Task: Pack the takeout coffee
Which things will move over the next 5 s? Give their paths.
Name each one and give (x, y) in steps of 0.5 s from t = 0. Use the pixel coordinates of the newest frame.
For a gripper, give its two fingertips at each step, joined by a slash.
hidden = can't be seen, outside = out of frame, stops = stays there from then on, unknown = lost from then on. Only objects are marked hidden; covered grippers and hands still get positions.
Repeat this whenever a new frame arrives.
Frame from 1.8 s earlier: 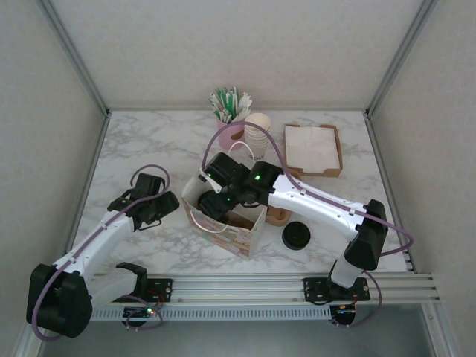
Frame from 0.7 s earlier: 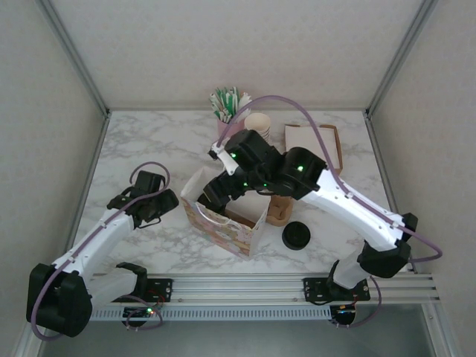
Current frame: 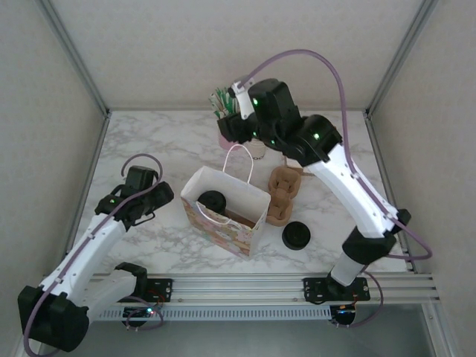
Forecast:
white wrapped straw: hidden (241, 115) (241, 115) (241, 115) (241, 115) (241, 115) (241, 115) (242, 113) (242, 111) (245, 108) (256, 106)
white wrapped straw: hidden (240, 113) (240, 113) (240, 113) (240, 113) (240, 114) (240, 114) (241, 112) (242, 110) (245, 107) (255, 105)
robot's left gripper: (149, 200)/(166, 192) (148, 193)/(163, 187) (153, 194)/(168, 189) (156, 192)/(170, 187) (156, 192)/(170, 187) (156, 191)/(171, 186) (156, 191)/(171, 186) (156, 191)/(171, 186) (156, 190)/(171, 184) (156, 189)/(170, 183) (154, 182)/(168, 176)
robot's right gripper: (224, 121)/(240, 113) (242, 95)/(250, 94) (254, 93)/(260, 94) (251, 99)/(256, 99) (251, 101)/(256, 101) (249, 104)/(254, 104) (249, 105)/(253, 106) (249, 101)/(251, 101) (251, 97)/(251, 97) (251, 85)/(251, 85) (264, 67)/(264, 67)

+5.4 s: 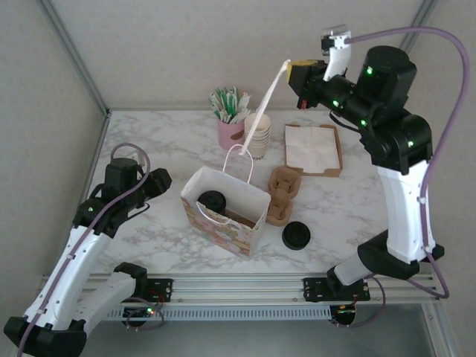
white wrapped straw: (265, 105) (260, 134) (243, 164) (238, 171) (233, 178) (232, 184) (228, 186) (229, 184) (230, 185) stops
white wrapped straw: (264, 103) (260, 132) (242, 162) (238, 169) (233, 175) (232, 181) (225, 178) (229, 182) (230, 182) stops
robot's left gripper: (153, 181)/(166, 175) (151, 181)/(165, 175) (151, 184)/(165, 177) (151, 187)/(165, 180) (152, 188)/(165, 181) (152, 189)/(166, 183) (152, 189)/(166, 183) (156, 162)/(169, 161) (196, 163)/(206, 181) (217, 170)/(221, 186) (230, 173)/(232, 186)
robot's right gripper: (289, 67)/(289, 67) (291, 104)/(292, 104) (266, 133)/(266, 133) (249, 141)/(249, 141) (248, 152)/(248, 152) (242, 156)/(243, 155) (238, 162)/(238, 162) (238, 158)/(238, 158) (238, 158)/(238, 158) (236, 160)/(236, 160) (234, 163)/(234, 162)

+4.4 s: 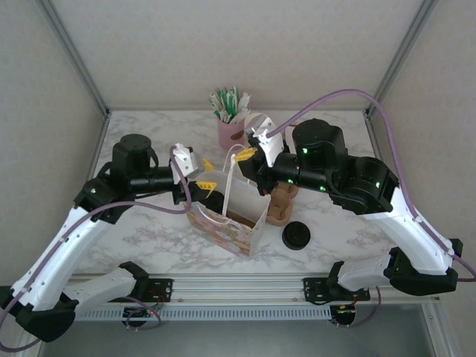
white wrapped straw: (229, 183) (230, 185) (232, 188) (231, 188) (229, 185) (227, 183) (237, 142) (250, 92) (250, 82) (241, 99) (234, 110)
robot's left gripper: (214, 170)/(219, 186) (228, 172)/(230, 186) (237, 177)/(238, 185) (238, 179)/(238, 179) (237, 175)/(237, 175) (239, 181)/(239, 181) (217, 149)/(229, 187) (145, 138)/(181, 144) (146, 157)/(179, 153) (140, 163)/(172, 158) (138, 165)/(171, 159)
robot's right gripper: (236, 159)/(236, 159) (234, 163)/(234, 162) (234, 164)/(234, 164) (235, 172)/(242, 163) (237, 176)/(248, 161) (225, 175)/(231, 165) (228, 157)/(228, 157) (266, 61)/(266, 61) (261, 68)/(261, 68) (248, 74)/(248, 74) (233, 101)/(236, 101)

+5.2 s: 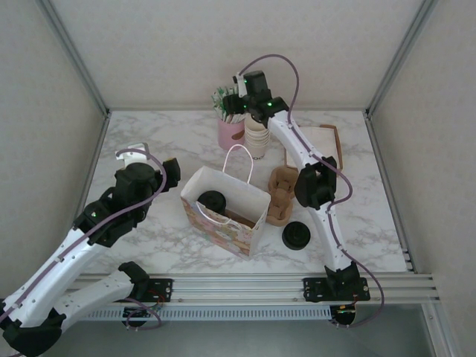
white paper napkin: (312, 149) (312, 149) (312, 149) (312, 149) (312, 149) (314, 145) (313, 129) (278, 110) (219, 140) (212, 166) (212, 185)
robot's left gripper: (137, 166)/(170, 160) (136, 171)/(169, 165) (134, 173)/(166, 165) (136, 176)/(167, 169) (136, 178)/(168, 171) (136, 178)/(167, 171) (135, 178)/(166, 171) (139, 174)/(171, 170) (151, 177)/(182, 175) stops
robot's right gripper: (228, 102)/(242, 99) (253, 65)/(275, 65) (314, 112)/(334, 118) (309, 139)/(327, 145) (306, 151)/(321, 155) (313, 154)/(313, 154) (320, 121)/(321, 121) (294, 120)/(295, 120) (242, 148)/(242, 148) (235, 170)/(235, 169) (228, 188)/(228, 188)

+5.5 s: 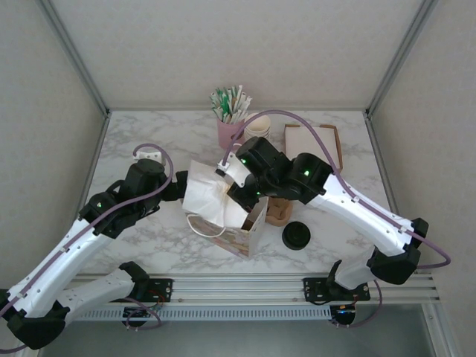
white paper napkin: (214, 196) (221, 202) (225, 204) stops
robot's left gripper: (156, 178)/(187, 175) (156, 178)/(187, 175) (157, 178)/(187, 176) (157, 178)/(186, 175) (151, 174)/(182, 170) (138, 165)/(171, 161) (103, 176)/(135, 163) (112, 190)/(140, 180) (122, 185)/(150, 178) (139, 172)/(166, 171) (132, 173)/(158, 168)
robot's right gripper: (231, 192)/(231, 192) (237, 194)/(237, 194) (240, 198)/(240, 197) (229, 192)/(233, 188) (229, 181)/(241, 171) (265, 162)/(288, 147) (308, 160)/(342, 156) (318, 173)/(345, 176) (317, 171)/(343, 175) (314, 170)/(340, 174) (312, 170)/(337, 173)

